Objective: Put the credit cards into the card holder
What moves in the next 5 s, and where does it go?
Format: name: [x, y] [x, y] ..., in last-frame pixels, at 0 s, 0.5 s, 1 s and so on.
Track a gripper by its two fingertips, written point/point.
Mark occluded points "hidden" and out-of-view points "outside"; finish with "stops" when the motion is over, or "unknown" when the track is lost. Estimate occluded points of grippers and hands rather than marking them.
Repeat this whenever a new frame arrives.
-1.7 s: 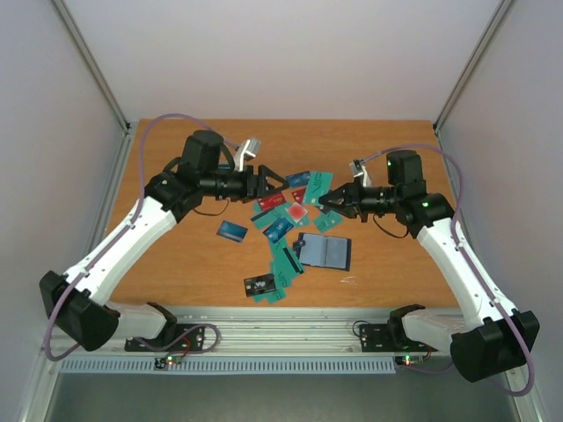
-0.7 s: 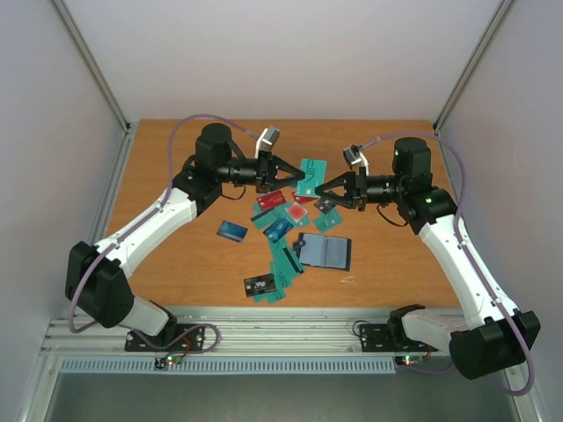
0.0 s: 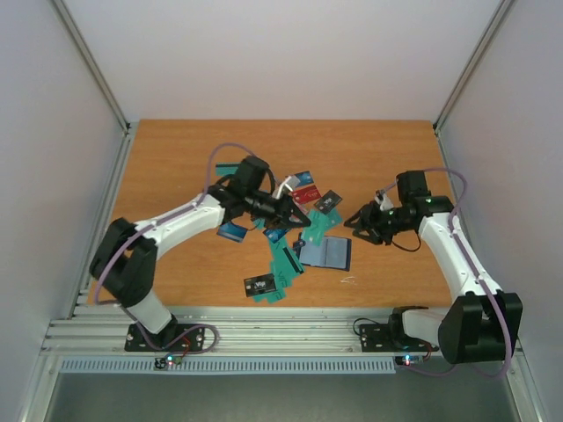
teal VIP card: [316, 227] [311, 252] [312, 252] [313, 252] [314, 250] [314, 250] [315, 249] [315, 248] [316, 248] [320, 247] [324, 246]
robot's left gripper: [310, 224]/[310, 224] [309, 249]/[309, 249] [311, 248]/[311, 248] [312, 247]/[312, 247] [312, 247]/[312, 247] [312, 245]/[312, 245] [312, 244]/[312, 244] [312, 243]/[312, 243] [314, 244]/[314, 244] [318, 243]/[318, 243] [319, 242]/[319, 242]
robot's right gripper: [345, 224]/[353, 233] [353, 254]/[362, 261] [350, 256]/[358, 263] [347, 256]/[354, 262] [344, 255]/[351, 261] stops

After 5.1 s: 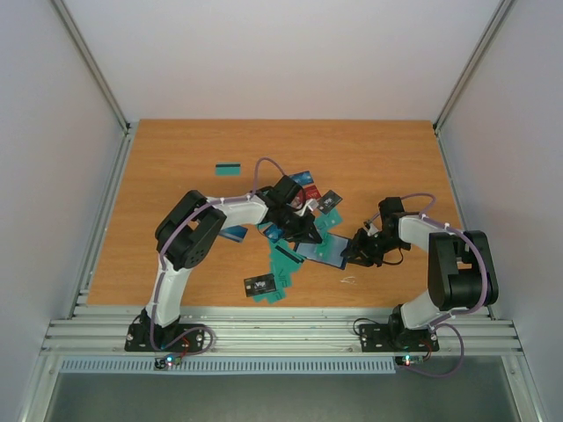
robot's left gripper: [321, 242]/[321, 242] [323, 243]/[323, 243] [325, 247]/[326, 246] [321, 249]/[330, 248] [323, 249]/[331, 248] [325, 250]/[334, 250] [324, 251]/[342, 252] [312, 242]/[342, 249] [253, 254]/[278, 265] [239, 272]/[261, 280] [246, 278]/[267, 286]
robot's right gripper: [341, 255]/[347, 260] [341, 255]/[347, 260] [341, 255]/[347, 260] [340, 255]/[346, 261] [340, 254]/[346, 260] [340, 254]/[345, 260] [340, 255]/[347, 261] [344, 249]/[353, 256] [329, 252]/[340, 257] [305, 283]/[317, 286] [300, 298]/[314, 298]

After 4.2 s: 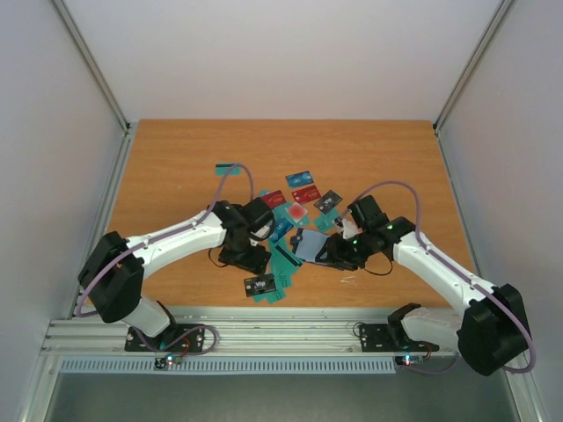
black VIP card: [259, 285] [262, 287] [264, 289] hidden [273, 289] [273, 290] [274, 291] [274, 291] [274, 291] [276, 291] [292, 292]
robot's left gripper: [239, 264]/[264, 273] [242, 276]/[264, 284] [250, 285]/[270, 293] [264, 299]/[283, 306] [260, 279]/[281, 288] [258, 276]/[279, 286] [266, 277]/[287, 287] [271, 283]/[292, 292] [262, 282]/[284, 291] [267, 285]/[288, 294] [284, 291]/[305, 303]
robot's right gripper: [316, 260]/[327, 264] [300, 294]/[314, 295] [303, 295]/[317, 296] [307, 295]/[321, 297] [308, 295]/[323, 298] [309, 297]/[325, 299] [311, 297]/[327, 299] [309, 295]/[325, 297] [309, 296]/[325, 299] [309, 296]/[325, 299] [314, 297]/[329, 300]

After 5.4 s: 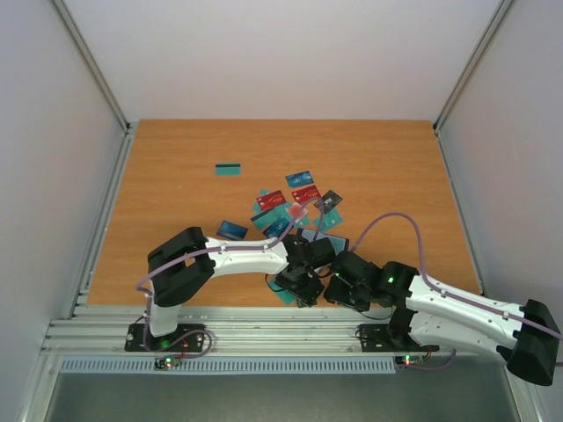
black VIP card: [304, 293] [304, 293] [306, 293] [306, 293] [306, 293] [306, 293] [309, 293] [320, 296] [323, 298] stops
robot's left gripper: [293, 288]/[314, 302] [292, 279]/[313, 293] [300, 280]/[321, 294] [300, 274]/[322, 287] [294, 274]/[316, 285] [294, 279]/[316, 290] [299, 283]/[320, 294] [310, 285]/[331, 298] [318, 287]/[338, 300] [316, 279]/[332, 288] [320, 285]/[323, 287]
robot's right gripper: [325, 294]/[341, 299] [336, 291]/[352, 297] [343, 292]/[359, 298] [343, 292]/[359, 299] [343, 294]/[359, 300] [343, 294]/[359, 301] [341, 294]/[357, 301] [343, 294]/[359, 301] [345, 296]/[361, 304] [333, 304]/[346, 313] [322, 307]/[336, 317]

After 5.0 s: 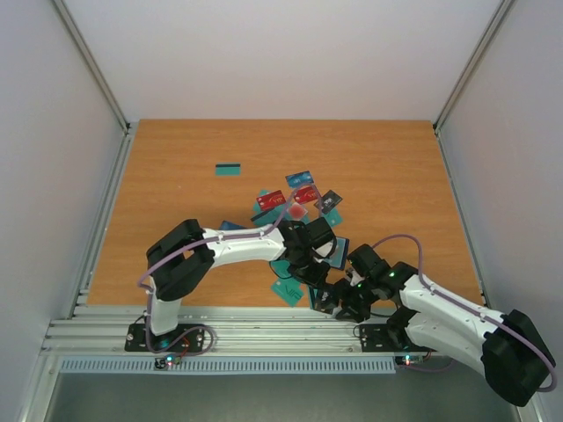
black VIP card: [326, 298] [326, 298] [326, 298] [325, 293] [330, 260] [326, 222] [324, 202] [325, 197] [325, 192] [328, 205] [336, 243]
robot's left gripper: [320, 286]/[323, 287] [318, 292]/[321, 293] [321, 295]/[322, 296] [319, 293]/[322, 294] [296, 239]/[307, 241] [308, 213]/[321, 212] [320, 204]/[323, 203] [321, 196]/[321, 196] [322, 188]/[322, 188] [314, 203]/[323, 199] [301, 232]/[308, 232]
robot's right gripper: [322, 307]/[336, 317] [321, 308]/[334, 317] [322, 309]/[328, 313] [322, 307]/[324, 308] [326, 273]/[327, 273] [325, 236]/[325, 236] [323, 221]/[324, 221] [326, 207]/[329, 210] [332, 194]/[332, 194] [335, 202]/[336, 203] [341, 244]/[341, 244]

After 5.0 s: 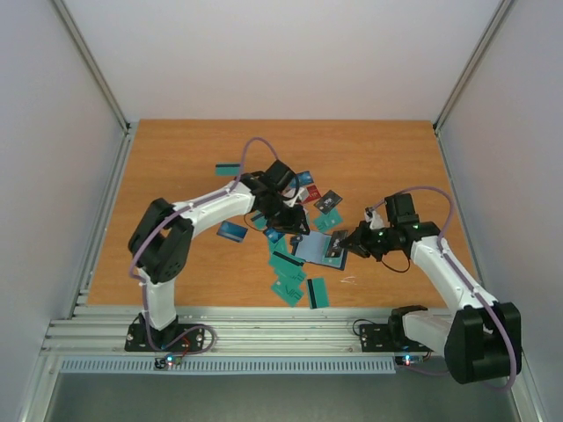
black VIP card: [336, 244] [333, 244] [329, 245] [327, 246] [325, 247] [323, 250] [321, 250] [313, 249] stops
robot's left gripper: [301, 233]/[309, 233] [303, 234]/[307, 235] [300, 238]/[304, 238] [300, 238]/[303, 239] [300, 239]/[302, 240] [300, 239]/[302, 240] [300, 240]/[302, 240] [300, 240]/[302, 240] [293, 234]/[296, 234] [283, 239]/[287, 240] [288, 246]/[291, 247]
robot's right gripper: [341, 244]/[341, 245] [337, 245]/[337, 245] [333, 246]/[333, 246] [330, 247]/[331, 247] [329, 248]/[329, 248] [328, 251]/[328, 251] [325, 250]/[325, 250] [316, 250]/[317, 250] [314, 249]/[318, 253] [308, 247]/[321, 255] [303, 249]/[318, 255]

